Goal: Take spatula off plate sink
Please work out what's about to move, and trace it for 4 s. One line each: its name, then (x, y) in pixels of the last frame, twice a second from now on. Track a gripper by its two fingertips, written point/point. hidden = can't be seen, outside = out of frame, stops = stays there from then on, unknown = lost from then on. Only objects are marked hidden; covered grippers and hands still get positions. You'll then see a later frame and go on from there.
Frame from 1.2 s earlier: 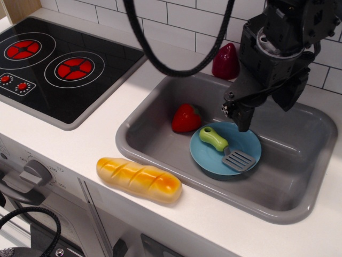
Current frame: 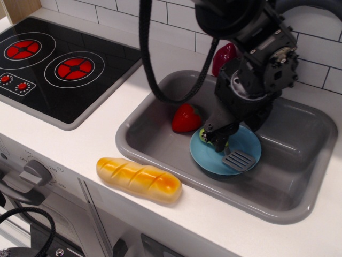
green-handled gray spatula: (227, 149) (227, 149) (227, 149) (229, 145) (232, 138) (252, 149) (267, 173) (270, 183) (269, 186)
black robot gripper: (219, 151)/(254, 131) (210, 154)/(242, 132) (210, 157)/(231, 138) (215, 152)/(227, 138) (221, 145)/(230, 132) (243, 159)/(246, 146) (254, 190)/(249, 175) (256, 199)/(245, 180) (263, 204)/(247, 174)

